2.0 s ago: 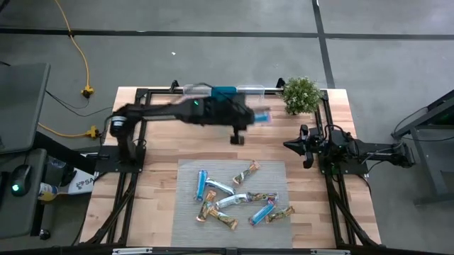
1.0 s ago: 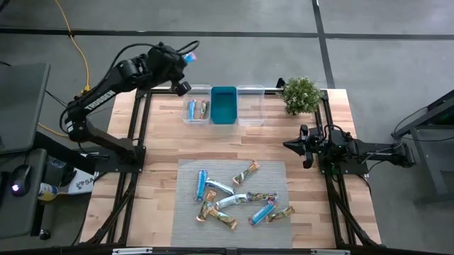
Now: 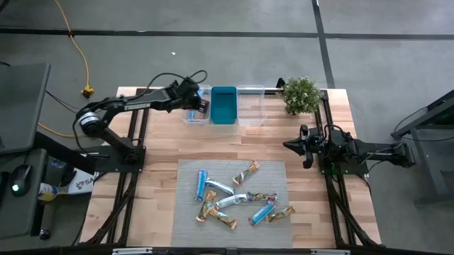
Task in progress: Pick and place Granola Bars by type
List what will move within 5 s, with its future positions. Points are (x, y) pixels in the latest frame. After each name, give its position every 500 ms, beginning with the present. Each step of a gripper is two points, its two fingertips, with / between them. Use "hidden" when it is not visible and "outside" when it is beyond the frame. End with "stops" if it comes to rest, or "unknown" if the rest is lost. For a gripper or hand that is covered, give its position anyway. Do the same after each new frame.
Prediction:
blue granola bar: (198, 98) (198, 104) (197, 109) stops
robot's left gripper: (197, 100)/(200, 101) (198, 105)/(201, 106) (198, 104)/(203, 106) (223, 94)/(225, 99) (239, 129)/(238, 135) (234, 184)/(231, 191) (224, 195)/(223, 203) (249, 198)/(252, 206) (261, 212)/(264, 217) (260, 209)/(263, 216) (258, 206)/(262, 218)

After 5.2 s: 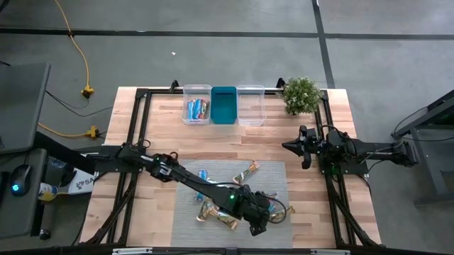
blue granola bar: (262, 212) (262, 212) (262, 212) (262, 212) (262, 212) (262, 212) (270, 209) (273, 192) (272, 167) (217, 101) (191, 71)
robot's left gripper: (257, 205)/(262, 217) (257, 210)/(261, 222) (257, 209)/(261, 221) (258, 210)/(262, 222) (257, 210)/(260, 218) (258, 210)/(260, 215) (262, 203)/(263, 208) (277, 204)/(277, 209) (265, 165)/(264, 170) (203, 99)/(204, 105) (181, 75)/(184, 79)

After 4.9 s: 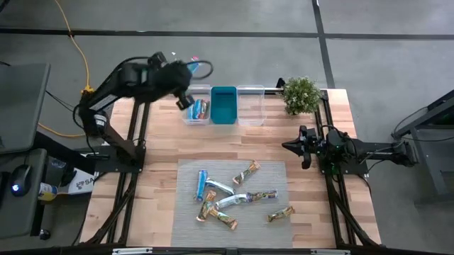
blue granola bar: (190, 69) (196, 81) (197, 93) (198, 102) (199, 107) (200, 109) hidden (200, 109) stops
robot's left gripper: (183, 74)/(186, 79) (189, 84)/(192, 87) (191, 97)/(194, 98) (194, 108)/(197, 110) (196, 108)/(201, 111) (203, 100)/(209, 106) (212, 106)/(217, 113) (196, 139)/(203, 146) (194, 175)/(202, 180) (197, 187)/(206, 192) (196, 191)/(205, 196)

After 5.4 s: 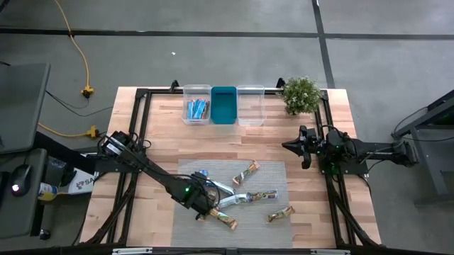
blue granola bar: (201, 185) (215, 175) (229, 165) (243, 155) (244, 109) (229, 83) (223, 96) (224, 100) (224, 102) (224, 105) (224, 109)
robot's left gripper: (196, 190)/(201, 194) (198, 184)/(202, 186) (225, 173)/(228, 178) (235, 158)/(238, 164) (241, 108)/(243, 114) (224, 91)/(227, 93) (219, 105)/(222, 106) (218, 106)/(221, 108) (222, 109)/(225, 111) (222, 107)/(227, 109) (230, 97)/(236, 102)

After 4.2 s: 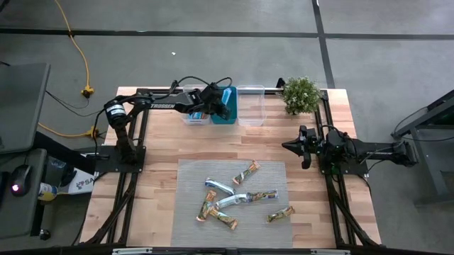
silver and navy granola bar: (220, 186) (220, 186) (220, 186) (220, 186) (220, 186) (220, 186) hidden hidden hidden hidden (228, 175)
robot's left gripper: (223, 107)/(226, 109) (222, 106)/(229, 109) (230, 101)/(233, 108) (221, 140)/(218, 151) (224, 170)/(219, 180) (229, 185)/(223, 195) (228, 186)/(223, 195) (228, 184)/(224, 193) (228, 186)/(223, 195) (225, 188)/(224, 191) (231, 178)/(230, 180)

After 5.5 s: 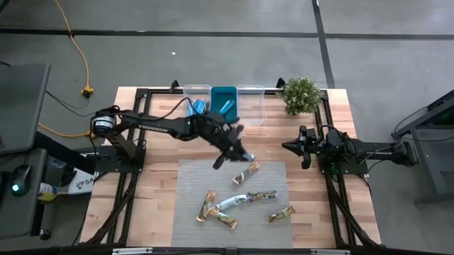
silver and navy granola bar: (241, 154) (240, 118) (225, 94) (221, 93) (224, 98) (225, 101) stops
robot's left gripper: (250, 159)/(249, 161) (252, 111)/(252, 113) (225, 91)/(227, 91) (223, 91)/(225, 91) (228, 94)/(231, 94) (227, 94)/(232, 95) (234, 93)/(240, 96) (251, 112)/(251, 120) (261, 147)/(260, 157) (265, 167)/(263, 177) (265, 182)/(262, 190)

